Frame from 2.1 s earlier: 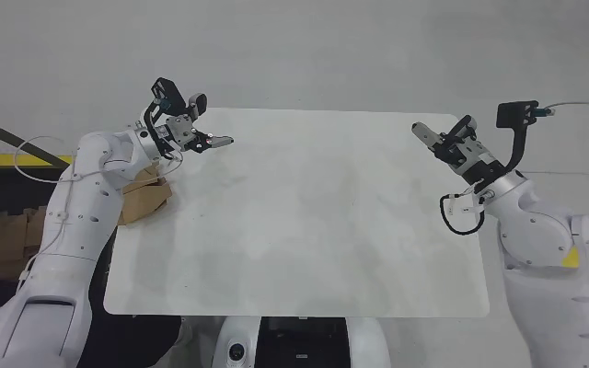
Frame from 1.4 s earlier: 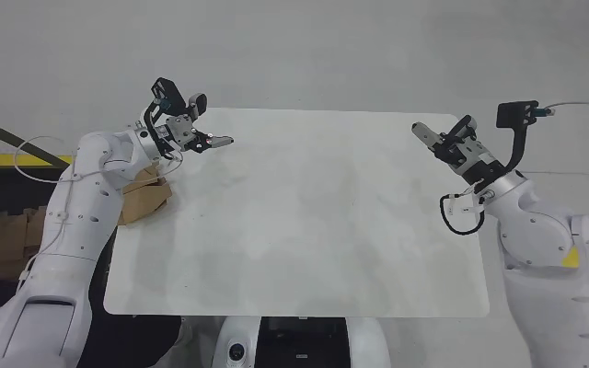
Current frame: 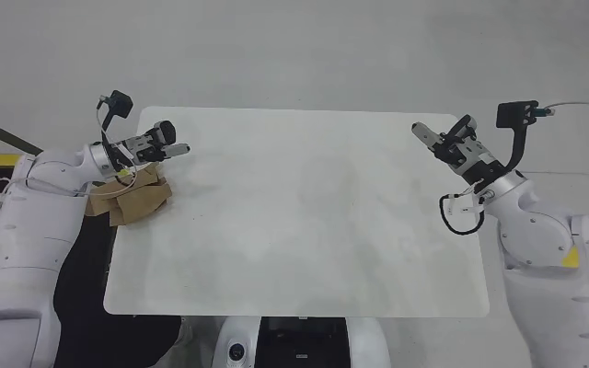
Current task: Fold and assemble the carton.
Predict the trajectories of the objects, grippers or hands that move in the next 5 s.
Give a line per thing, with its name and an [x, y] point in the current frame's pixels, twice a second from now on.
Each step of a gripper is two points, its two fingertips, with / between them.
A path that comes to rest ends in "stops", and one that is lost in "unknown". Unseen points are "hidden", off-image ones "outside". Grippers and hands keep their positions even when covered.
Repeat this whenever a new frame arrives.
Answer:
robot's left gripper: [174, 129]/[188, 149] [174, 129]/[189, 149] [149, 140]/[153, 138] [114, 148]/[116, 136] [88, 156]/[97, 139] [78, 159]/[92, 140] [76, 161]/[92, 142] [48, 188]/[73, 164] [58, 202]/[90, 182] [79, 195]/[91, 188] [83, 181]/[84, 181]

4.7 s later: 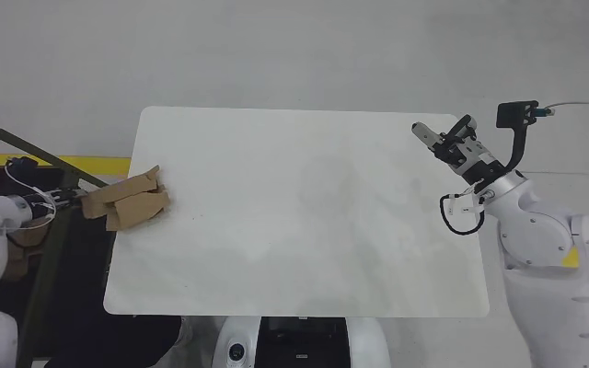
brown cardboard carton: [129, 200] [146, 184] [163, 168] [179, 152] [222, 140] [266, 148] [285, 156] [287, 158] [289, 161] [300, 168] [307, 162]
robot's left gripper: [86, 191]/[86, 191] [83, 174]/[83, 173] [101, 148]/[101, 148] [135, 119]/[135, 119] [185, 98]/[185, 97] [237, 102]/[237, 102] [258, 113]/[258, 113] [258, 113]/[258, 113] [260, 113]/[260, 113] [275, 114]/[275, 114] [284, 109]/[284, 109]
robot's right gripper: [412, 128]/[451, 120] [412, 128]/[451, 120] [412, 128]/[451, 120] [412, 128]/[451, 120] [412, 128]/[451, 120] [412, 128]/[451, 120] [412, 128]/[451, 120] [412, 128]/[451, 120] [405, 135]/[442, 129] [366, 164]/[378, 168] [339, 181]/[342, 190]

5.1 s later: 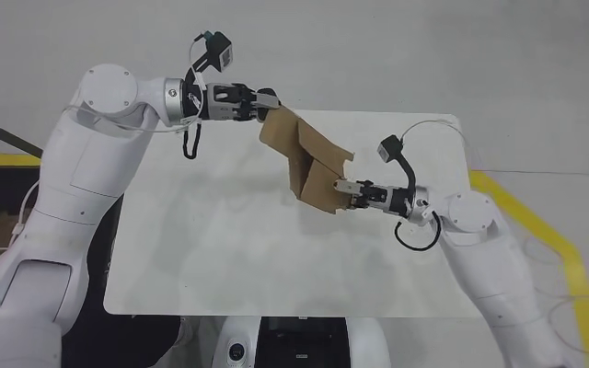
brown cardboard carton: [308, 160] [306, 150] [308, 149] [312, 144] [321, 135] [329, 126] [338, 121] [341, 121] [336, 116] [326, 114] [319, 112]
robot's left gripper: [282, 104]/[282, 104] [276, 94]/[276, 93] [273, 95]/[273, 94] [266, 96]/[266, 96] [261, 112]/[260, 83] [255, 127]/[257, 93] [262, 137]/[273, 109] [266, 134]/[279, 105] [283, 144]/[303, 118] [293, 148]/[310, 120] [304, 134]/[308, 126]
robot's right gripper: [337, 184]/[338, 193] [335, 185]/[325, 198] [342, 174]/[329, 186] [340, 174]/[336, 177] [340, 175]/[339, 175] [349, 158]/[349, 158] [357, 152]/[357, 152] [357, 150]/[357, 151] [343, 144]/[343, 144] [329, 144]/[329, 144] [327, 144]/[327, 144]

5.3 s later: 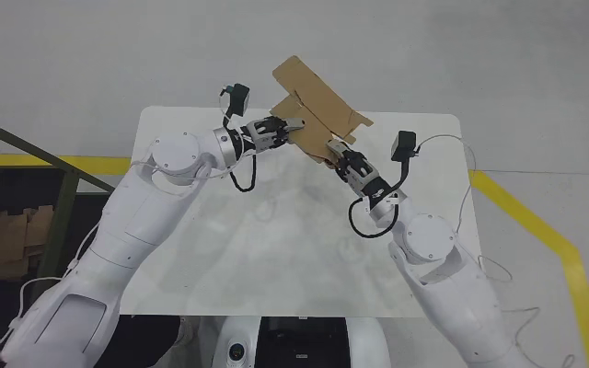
brown cardboard carton: [317, 111] [318, 147] [318, 182] [319, 217] [319, 216] [318, 213] [328, 183] [335, 159] [335, 149] [335, 139] [334, 135]
robot's left gripper: [304, 123]/[304, 123] [299, 124]/[299, 124] [297, 180]/[297, 180] [302, 215]/[302, 215] [302, 214]/[302, 214] [302, 210]/[302, 210] [292, 181]/[299, 163] [287, 154]/[292, 116] [293, 147]/[298, 108] [297, 142]/[302, 111] [302, 123]/[302, 122]
robot's right gripper: [330, 139]/[329, 144] [385, 127]/[379, 149] [390, 153]/[374, 166] [363, 170]/[349, 176] [343, 176]/[339, 179] [338, 180]/[338, 180] [351, 156]/[351, 156] [385, 125]/[385, 125] [379, 124]/[379, 125] [370, 127]/[370, 127] [371, 127]/[371, 127]

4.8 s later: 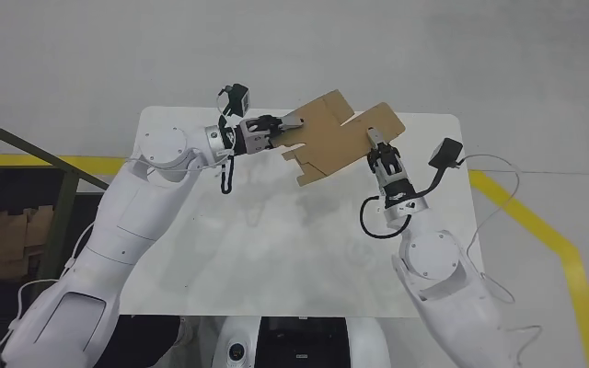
brown cardboard carton: [335, 137] [331, 132] [313, 140] [316, 161] [318, 178] [313, 178] [313, 183] [312, 185] [313, 184] [315, 181] [315, 178]
robot's left gripper: [301, 129]/[303, 119] [298, 118]/[299, 118] [285, 121]/[285, 120] [289, 149]/[289, 148] [297, 152]/[297, 152] [294, 152]/[294, 152] [293, 159]/[293, 159] [294, 161]/[294, 161] [295, 161]/[295, 161] [286, 162]/[291, 148] [278, 163]/[281, 143]
robot's right gripper: [370, 127]/[370, 127] [374, 120]/[371, 132] [380, 134]/[367, 155] [384, 151]/[366, 167] [374, 159]/[349, 172] [353, 177]/[343, 184] [353, 196]/[344, 194] [340, 201]/[338, 199] [339, 201]/[339, 201] [340, 197]/[340, 197] [340, 195]/[340, 195]

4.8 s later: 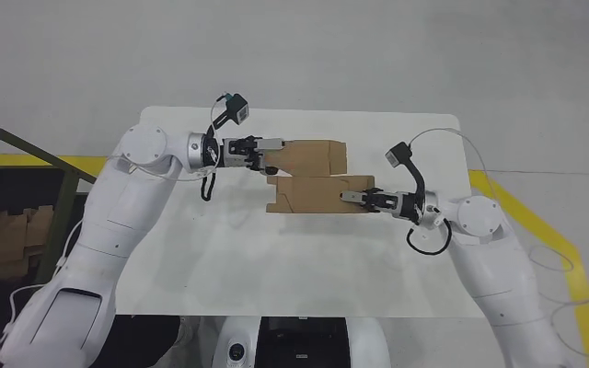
brown cardboard carton: [317, 178] [314, 180] [311, 182] [310, 181] [310, 180] [309, 179] [304, 176] [300, 179] [302, 185] [306, 190] [310, 194]
robot's left gripper: [279, 163]/[283, 143] [275, 160]/[277, 141] [280, 161]/[283, 142] [279, 161]/[284, 142] [286, 157]/[288, 152] [285, 156]/[286, 154] [284, 153]/[284, 153] [287, 160]/[287, 160] [293, 170]/[294, 169] [297, 172]/[298, 172] [296, 174]/[296, 173]
robot's right gripper: [340, 195]/[340, 195] [339, 196]/[339, 196] [334, 198]/[334, 198] [333, 198]/[333, 198] [334, 198]/[334, 198] [334, 195]/[334, 195] [342, 186]/[342, 186] [372, 171]/[361, 166] [343, 184]/[331, 178] [335, 191]/[320, 187] [340, 184]/[320, 184]

